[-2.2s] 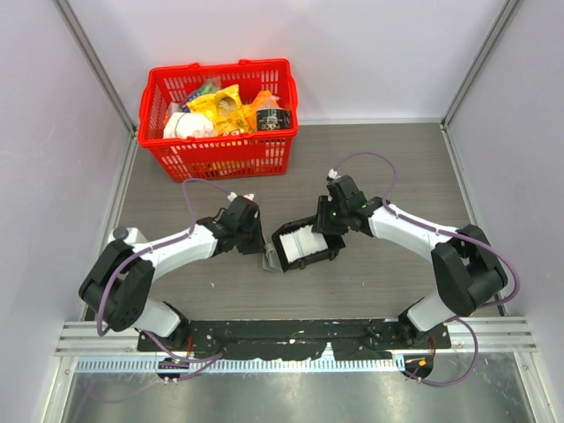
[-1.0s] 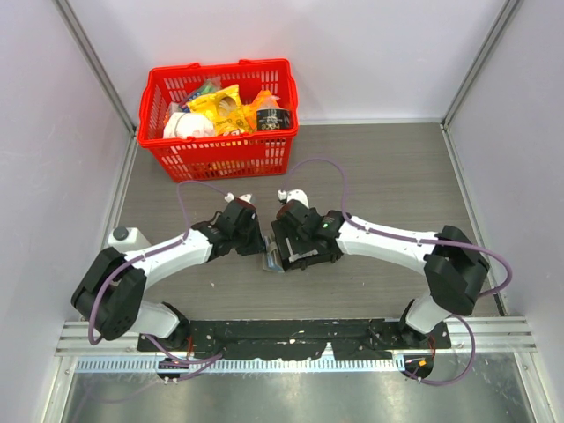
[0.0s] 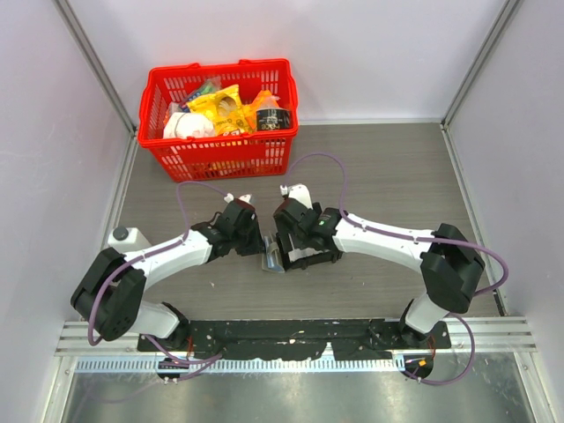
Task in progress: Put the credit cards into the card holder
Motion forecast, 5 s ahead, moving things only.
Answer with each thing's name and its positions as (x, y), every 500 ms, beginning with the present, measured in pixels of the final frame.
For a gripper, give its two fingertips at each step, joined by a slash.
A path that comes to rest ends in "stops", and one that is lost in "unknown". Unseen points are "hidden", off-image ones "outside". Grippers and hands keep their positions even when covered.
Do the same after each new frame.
black tray of cards: (308, 242) (309, 242) (313, 242) (317, 241) (319, 240) (321, 240) (322, 240) (325, 240) (328, 239) stops
robot's right gripper: (289, 242)/(313, 234) (287, 245)/(311, 237) (302, 242)/(320, 236) (303, 243)/(324, 237) (301, 242)/(324, 234) (306, 241)/(324, 234) (310, 240)/(324, 234) (313, 239)/(319, 237) (312, 235)/(312, 235) (308, 235)/(309, 235) (296, 239)/(296, 239)

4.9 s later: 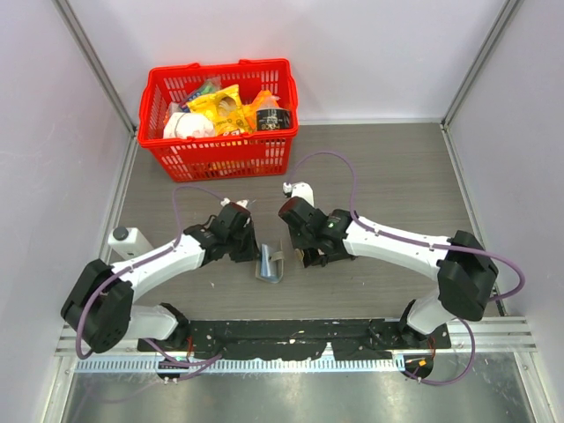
grey card holder wallet: (270, 263) (264, 271) (263, 274) (262, 274) (260, 275) (262, 274) (262, 274) (262, 276) (264, 274) (268, 271) (269, 268)
gold credit card: (298, 248) (292, 255) (291, 257) (283, 259) (267, 262) (255, 269) (254, 269) (266, 272) (271, 269) (273, 267) (271, 264)
robot's left gripper: (262, 257)/(262, 257) (247, 266)/(247, 266) (244, 267)/(244, 267) (241, 275)/(241, 275) (242, 271)/(242, 271) (242, 270)/(242, 270) (242, 270)/(242, 270) (239, 274)/(239, 274) (242, 273)/(242, 273) (244, 271)/(244, 271) (247, 268)/(247, 268)
robot's right gripper: (296, 238)/(297, 238) (289, 251)/(290, 251) (291, 254)/(291, 254) (288, 244)/(288, 244) (268, 256)/(268, 256) (255, 264)/(256, 264) (254, 266)/(254, 266) (265, 266)/(265, 266) (268, 267)/(268, 267) (274, 263)/(274, 263) (270, 262)/(270, 262)

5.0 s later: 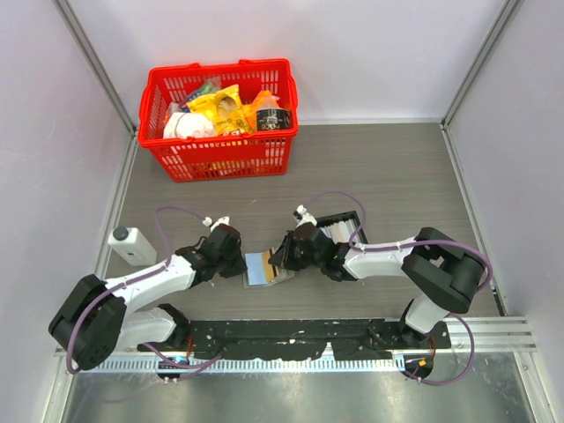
robot's right gripper: (270, 262)/(270, 262) (270, 261)/(270, 261) (271, 261)/(271, 262) (272, 261)/(276, 262) (272, 263)/(279, 263) (267, 263)/(276, 263) (266, 265)/(277, 265) (264, 265)/(275, 265) (265, 265)/(274, 265) (270, 263)/(282, 263) (262, 266)/(273, 266)

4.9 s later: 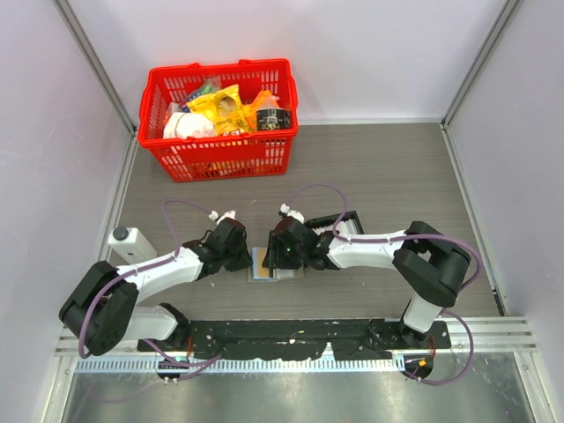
gold credit card: (267, 263) (264, 263) (259, 268) stops
robot's right gripper: (264, 265)/(275, 265) (262, 266)/(271, 266) (281, 241)/(294, 240) (310, 241)/(328, 237) (312, 243)/(331, 236) (317, 241)/(334, 235) (322, 238)/(329, 235) (319, 238)/(319, 238) stops

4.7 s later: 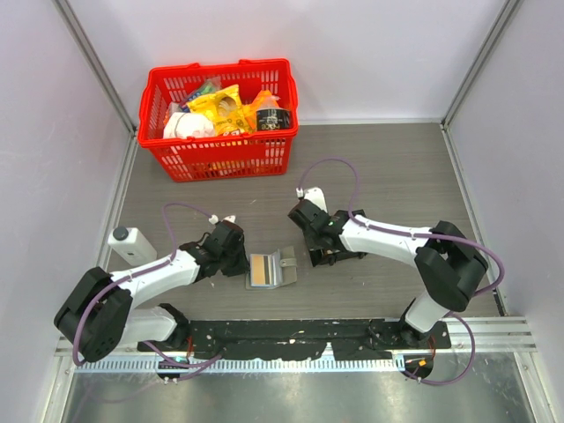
black credit card: hidden (318, 237) (278, 252) (267, 254) (257, 257) (263, 259) (268, 259) (261, 255) (257, 255) stops
robot's right gripper: (317, 240)/(317, 240) (318, 233)/(318, 233) (281, 244)/(281, 244) (261, 250)/(262, 250) (259, 252)/(259, 251) (265, 253)/(265, 253) (276, 253)/(276, 253) (255, 245)/(255, 245) (258, 250)/(258, 250) stops

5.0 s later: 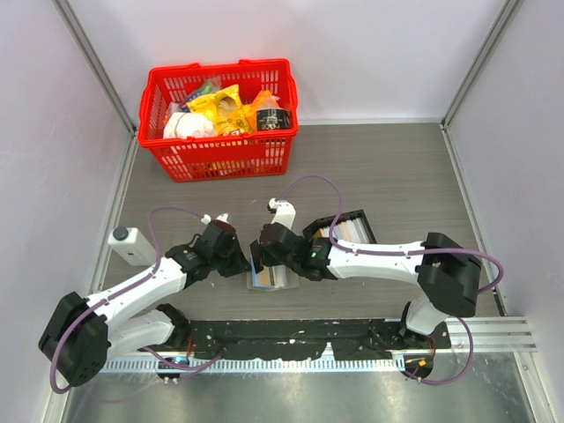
gold credit card: (267, 271) hidden hidden (281, 271) stops
black credit card: (256, 256) hidden hidden (282, 263) (275, 265) (275, 266) stops
robot's right gripper: (258, 251)/(258, 251) (263, 256)/(263, 256) (270, 255)/(270, 255) (282, 259)/(282, 259) (274, 259)/(274, 259) (277, 260)/(277, 260) (277, 262)/(277, 262) (275, 263)/(275, 263) (275, 265)/(275, 265) (272, 266)/(272, 266) (273, 266)/(278, 267)

